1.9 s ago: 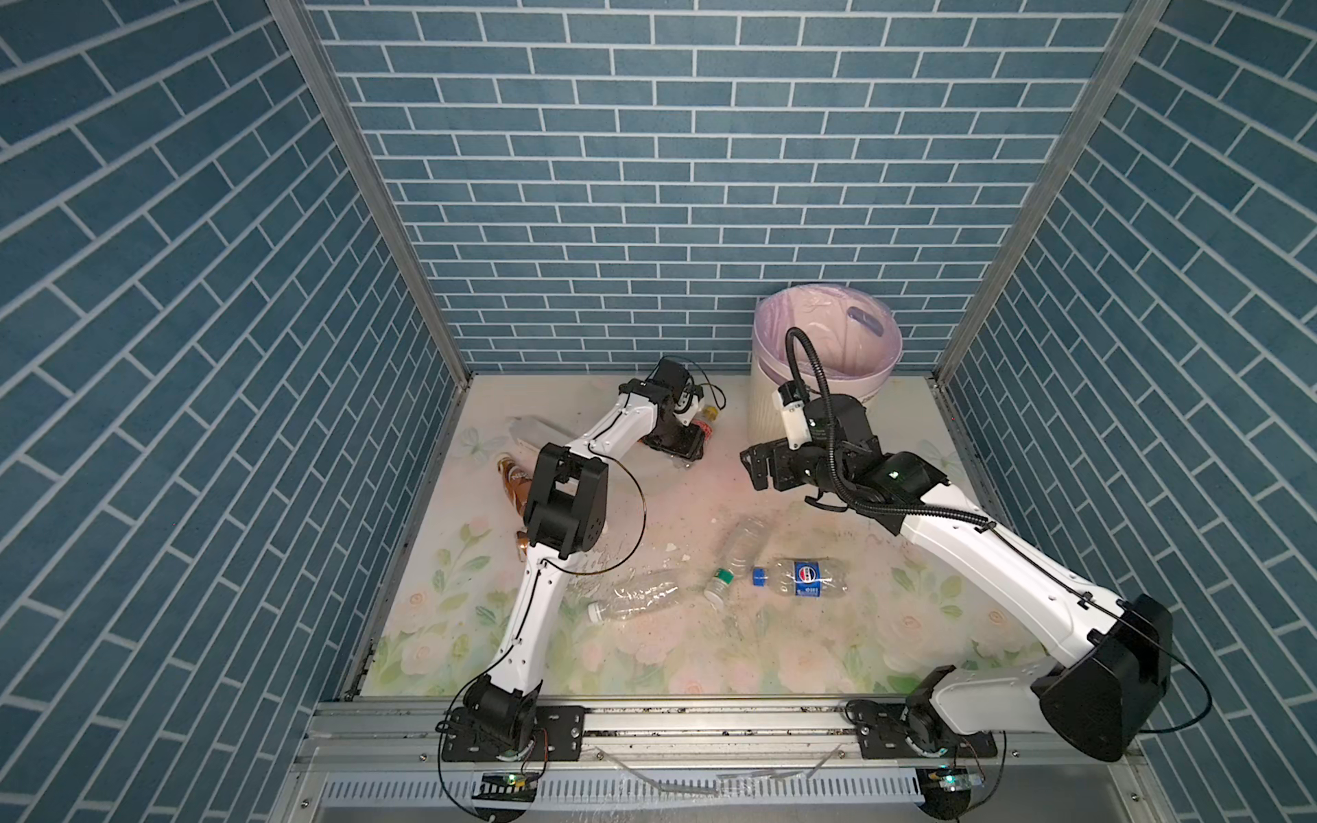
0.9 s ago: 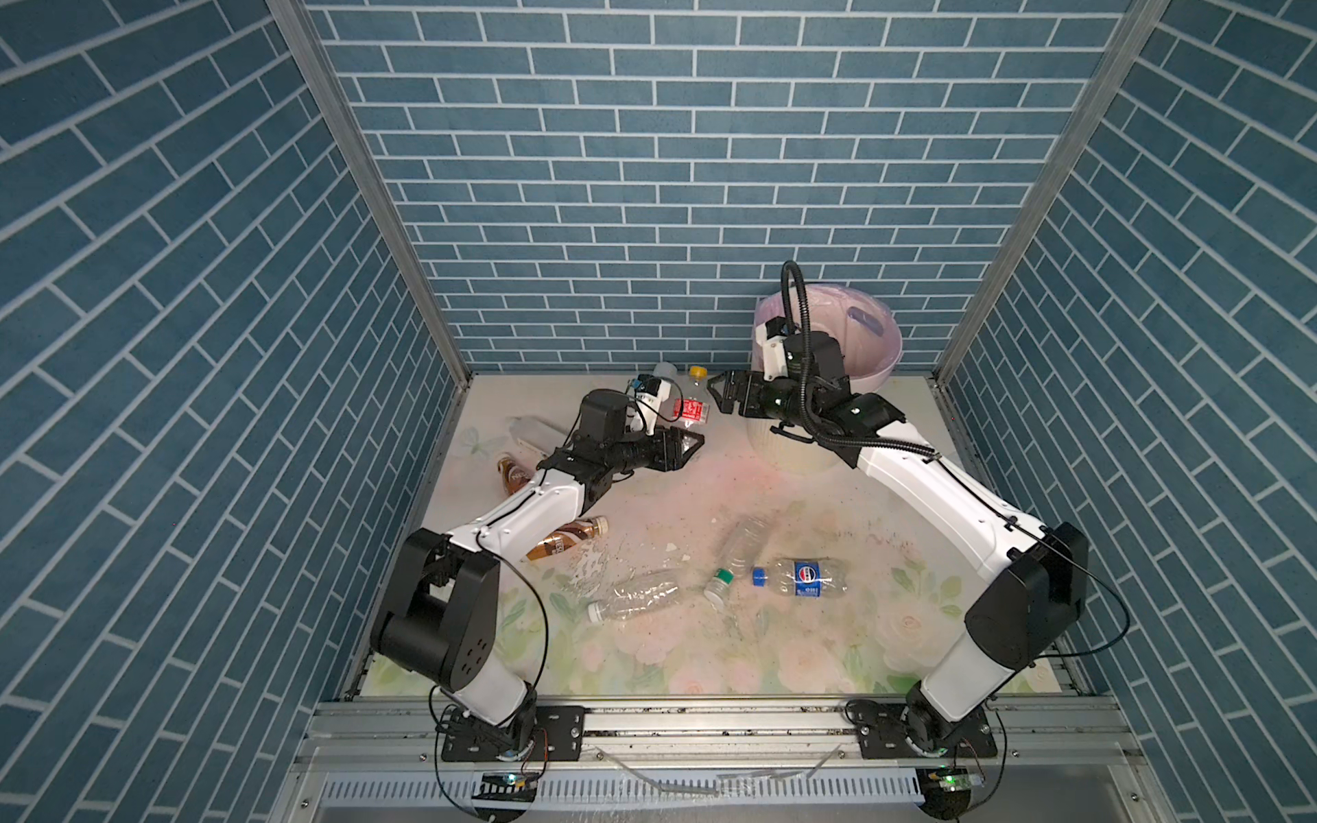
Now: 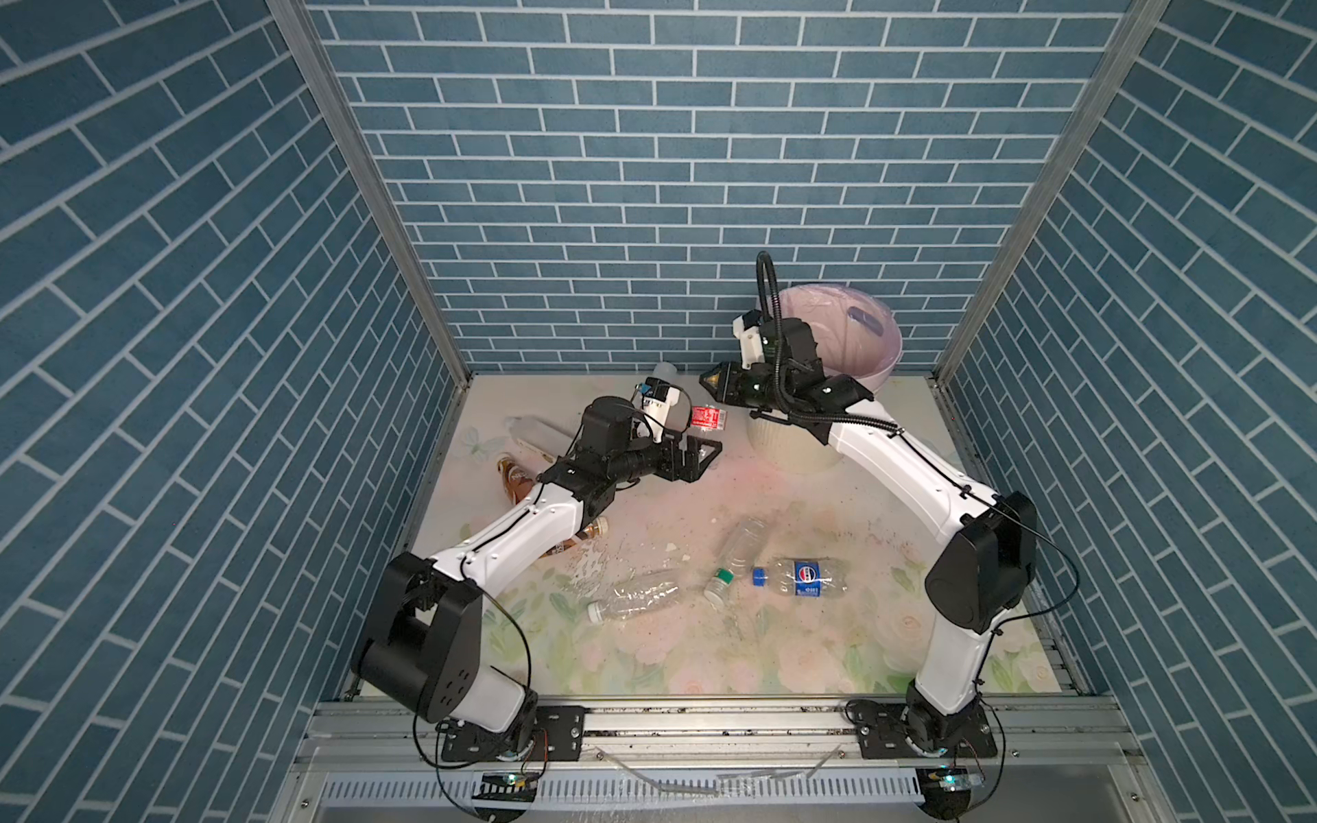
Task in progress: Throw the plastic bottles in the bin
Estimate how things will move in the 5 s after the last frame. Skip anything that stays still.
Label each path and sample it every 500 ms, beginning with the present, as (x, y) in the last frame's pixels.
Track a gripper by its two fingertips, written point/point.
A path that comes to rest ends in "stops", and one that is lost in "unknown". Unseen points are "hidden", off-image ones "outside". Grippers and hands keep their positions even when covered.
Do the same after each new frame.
red-label bottle with yellow cap: (706, 422) (784, 356) hidden hidden hidden hidden hidden hidden hidden hidden hidden
robot's left gripper: (684, 436)/(721, 447) (671, 385)/(714, 404) (674, 392)/(717, 408) (669, 405)/(713, 417) (636, 415)/(681, 413) (627, 435)/(670, 429) (626, 432)/(665, 426) (636, 431)/(662, 428) (644, 435)/(657, 434) (645, 448)/(658, 445) (663, 433)/(676, 432)
robot's right gripper: (702, 379)/(715, 381) (788, 294)/(807, 292) (963, 188)/(990, 193) (838, 273)/(895, 275) (790, 288)/(853, 284) (712, 360)/(765, 349) (706, 374)/(756, 364) (706, 379)/(756, 369) (710, 387)/(759, 378) (711, 385)/(760, 381) (677, 365)/(719, 368)

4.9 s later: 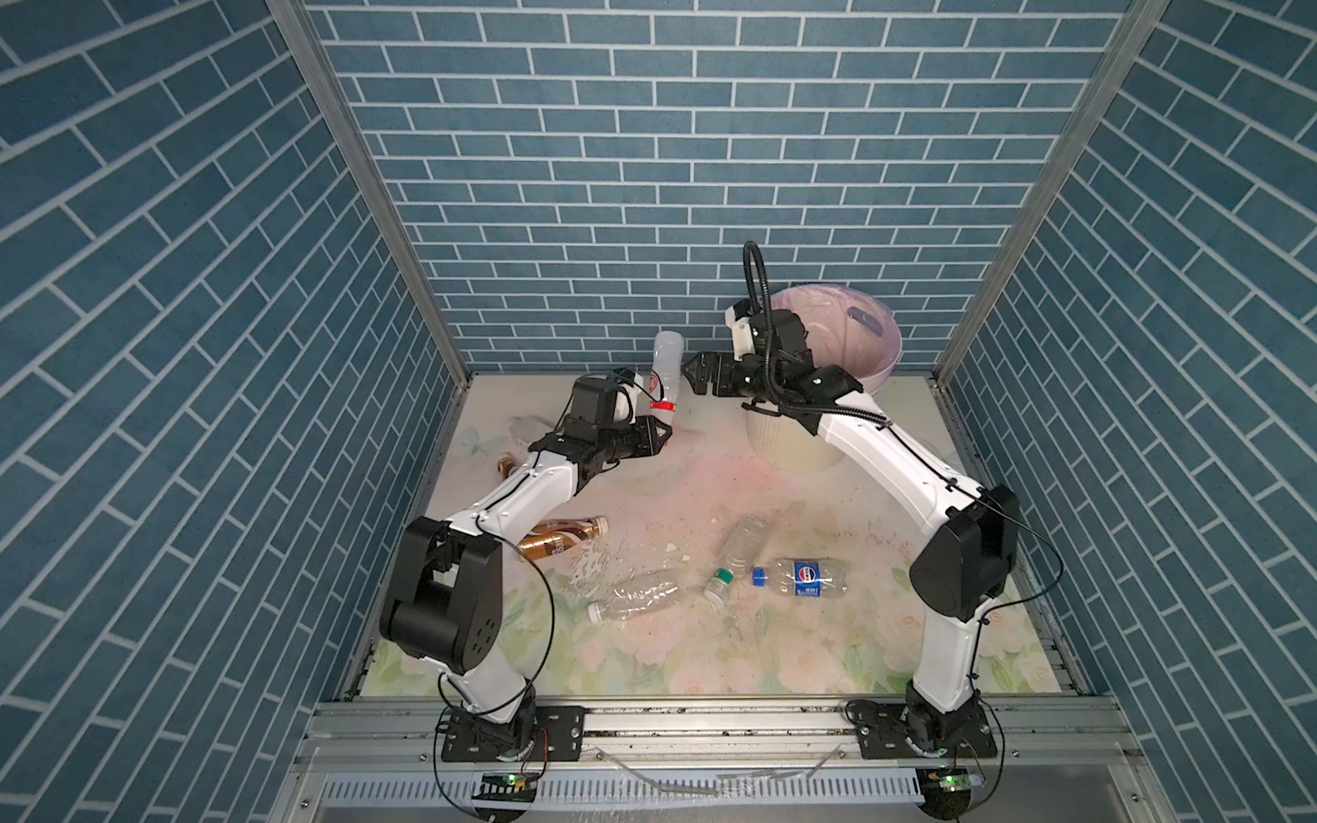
white bottle with red cap: (665, 379) (681, 383) (728, 352) (811, 305) (947, 244) hidden hidden hidden hidden hidden hidden
robot's left gripper: (658, 432)/(671, 431) (670, 436)/(683, 436) (662, 433)/(693, 434) (664, 364)/(711, 372) (685, 362)/(733, 374) (668, 369)/(719, 383) (584, 397)/(636, 391) (526, 448)/(571, 423) (510, 446)/(548, 418) (515, 444)/(551, 419) (523, 447)/(553, 428)
robot's right gripper: (684, 368)/(728, 370) (668, 359)/(695, 363) (679, 360)/(690, 361) (805, 257)/(823, 256) (952, 190)/(973, 194) (835, 278)/(890, 283) (773, 277)/(833, 274) (655, 383)/(701, 362) (637, 414)/(681, 391) (639, 420)/(683, 397) (640, 425)/(683, 402)

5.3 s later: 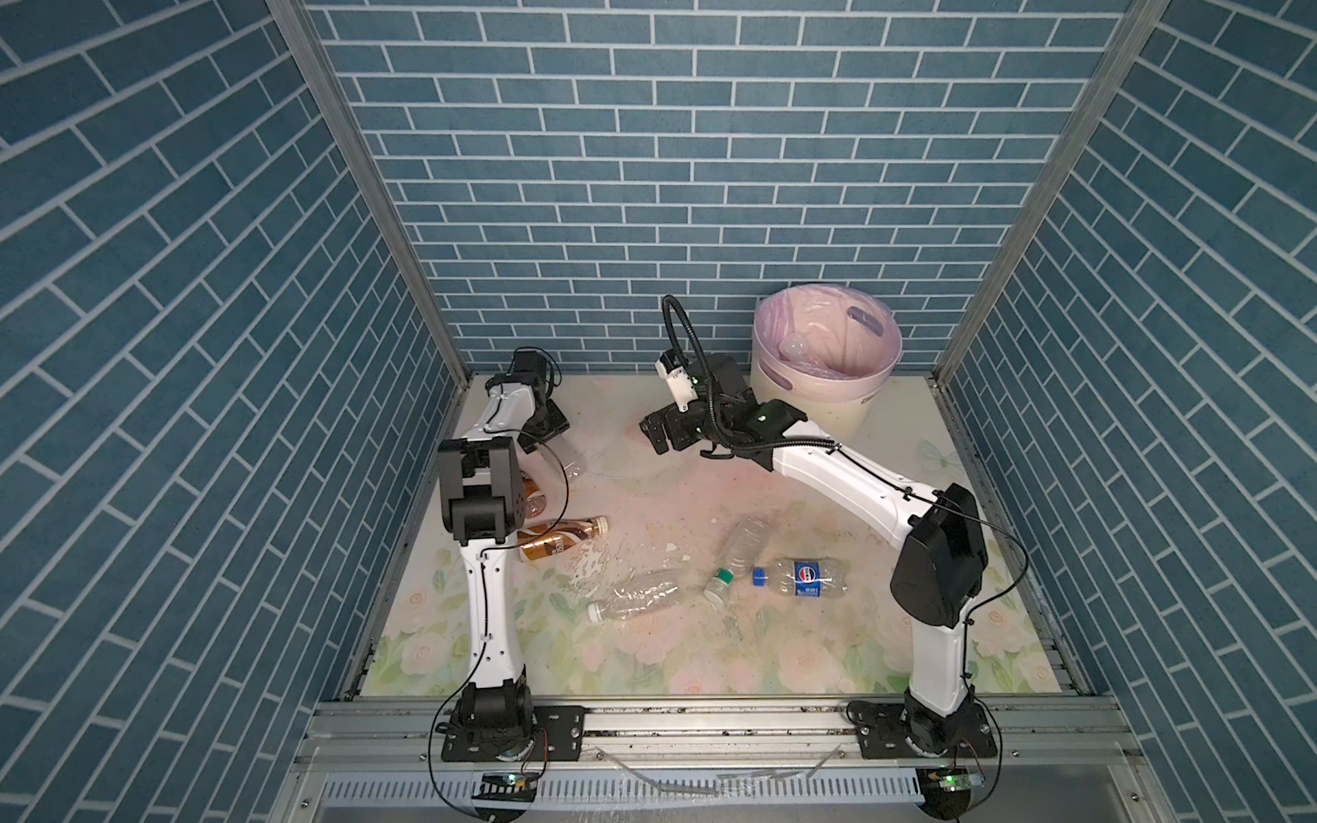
clear square bottle: (556, 440) (572, 434) (613, 393) (654, 372) (673, 364) (675, 362) (675, 350) (736, 319) (891, 231) (858, 300) hidden
robot's left gripper: (535, 447)/(557, 433) (560, 431)/(579, 418) (603, 377)/(624, 365) (653, 352)/(674, 344) (663, 347)/(684, 337) (665, 345)/(686, 335) (646, 339)/(685, 318) (626, 318)/(664, 295) (661, 318)/(703, 303) (663, 331)/(705, 318) (647, 352)/(695, 341)
robot's right gripper: (641, 427)/(684, 404) (642, 427)/(685, 406) (655, 406)/(700, 390) (668, 383)/(712, 373) (661, 384)/(702, 377) (657, 388)/(681, 385) (663, 392)/(685, 390) (705, 376)/(731, 370) (890, 253)/(932, 251) (829, 327)/(884, 326) (844, 295)/(910, 295)

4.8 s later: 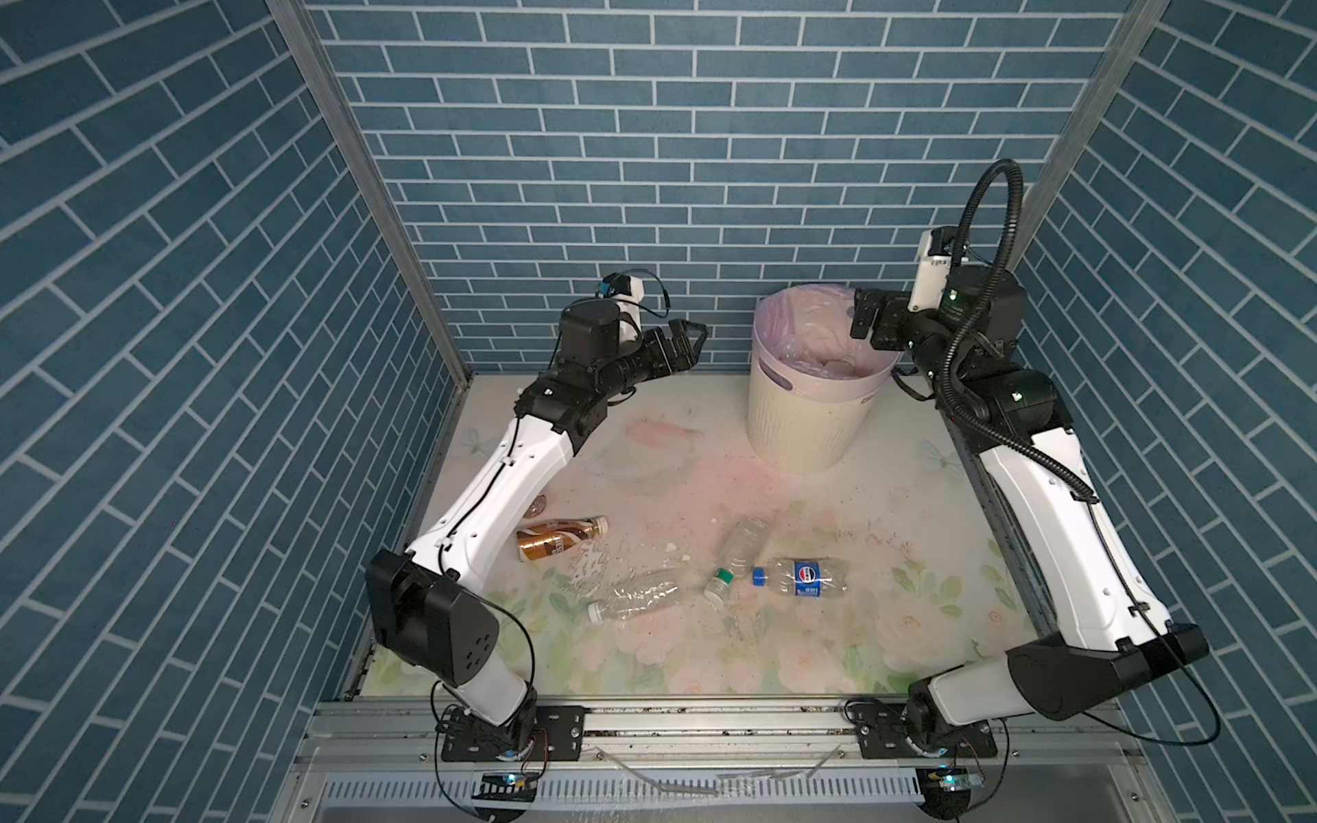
brown coffee bottle: (521, 486) (521, 486) (521, 486) (521, 486) (523, 484) (526, 482) (529, 479) (577, 425) (637, 398) (671, 383) (685, 370)
robot's left gripper: (662, 343)/(705, 330) (603, 379)/(657, 370) (515, 466)/(564, 441) (501, 494)/(541, 463) (494, 474)/(528, 447) (501, 476)/(526, 458) (518, 468)/(532, 459) (562, 399)/(579, 391) (638, 367)/(654, 362) (667, 356)/(683, 350) (671, 342)/(687, 335)
robot's right gripper: (857, 292)/(924, 294) (770, 328)/(830, 317) (667, 405)/(715, 382) (629, 446)/(672, 422) (627, 448)/(670, 423) (627, 450)/(669, 425) (630, 456)/(671, 432) (642, 449)/(685, 426) (676, 418)/(719, 406) (663, 411)/(699, 405) (666, 405)/(686, 402)

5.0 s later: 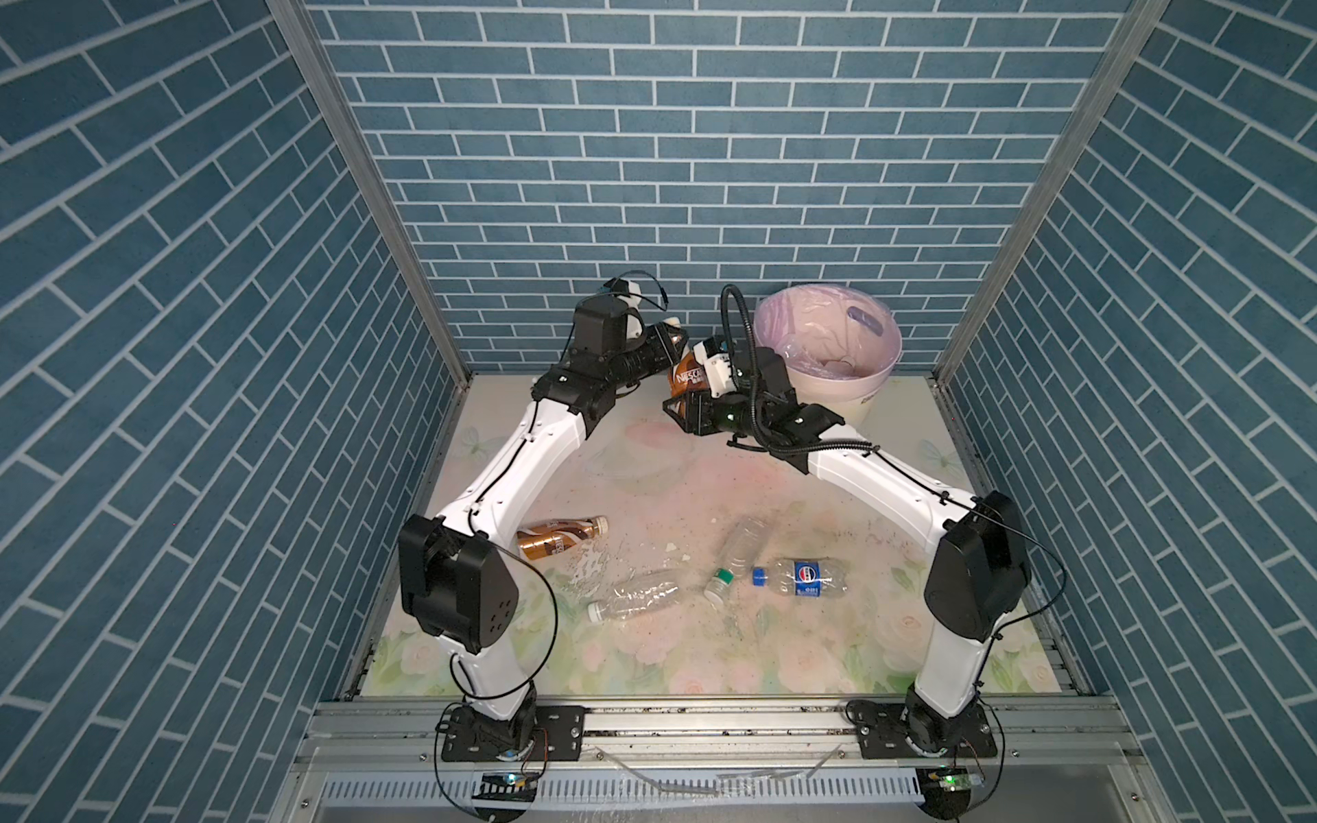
brown coffee bottle: (685, 370) (725, 338) (761, 315) (779, 327) (798, 339) (809, 346) stops
brown coffee bottle: (560, 537) (560, 537) (560, 537) (560, 537) (560, 537) (560, 537) (560, 537) (560, 537) (560, 536) (562, 524) (576, 489)
robot's left gripper: (671, 342)/(687, 335) (654, 347)/(694, 328) (610, 300)/(652, 281) (626, 331)/(666, 311) (631, 345)/(671, 326) (589, 423)/(636, 402) (545, 521)/(585, 480) (532, 568)/(558, 518) (538, 562)/(559, 514) (539, 553)/(555, 516) (556, 516)/(569, 492)
robot's right gripper: (666, 405)/(686, 402) (681, 401)/(703, 397) (777, 323)/(809, 315) (853, 286)/(891, 285) (852, 285)/(921, 284) (751, 342)/(809, 324) (676, 410)/(724, 382) (671, 419)/(718, 391) (672, 423)/(718, 395) (673, 431)/(719, 402) (673, 435)/(718, 407)

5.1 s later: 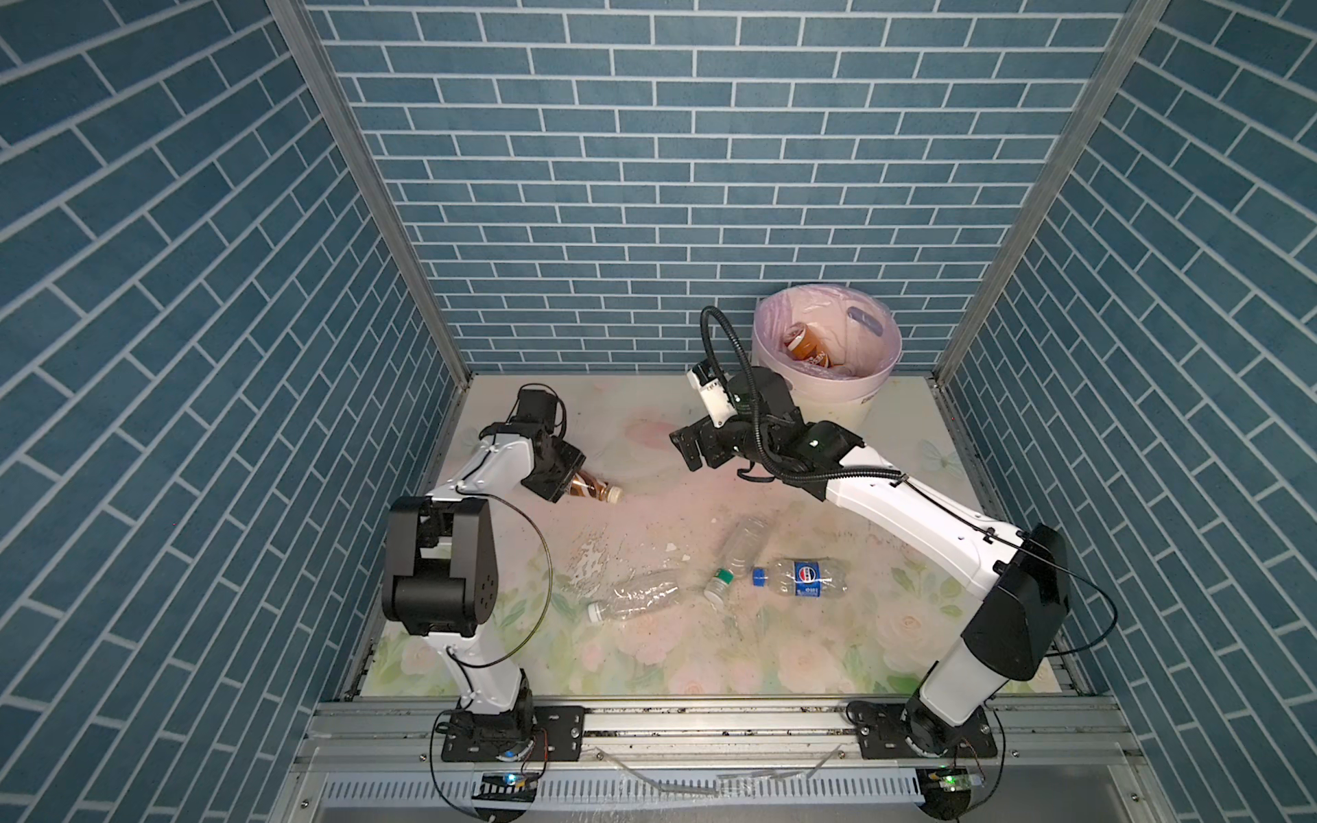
brown coffee bottle: (578, 481) (654, 399) (681, 379) (684, 379) (685, 379) (707, 357) (837, 269) (871, 305) (842, 368) hidden hidden
robot's left gripper: (563, 491)/(578, 468) (635, 396)/(658, 381) (661, 374)/(685, 361) (664, 373)/(688, 360) (666, 378)/(690, 365) (647, 373)/(688, 349) (648, 328)/(695, 312) (662, 339)/(710, 330) (669, 361)/(715, 351) (657, 402)/(706, 393) (634, 473)/(684, 470)
robot's right gripper: (673, 436)/(718, 409) (679, 429)/(721, 409) (685, 420)/(714, 409) (687, 416)/(705, 409) (687, 415)/(703, 409) (697, 410)/(714, 403) (815, 309)/(841, 303) (852, 318)/(878, 316) (858, 295)/(924, 293) (785, 333)/(848, 321) (736, 412)/(789, 391)

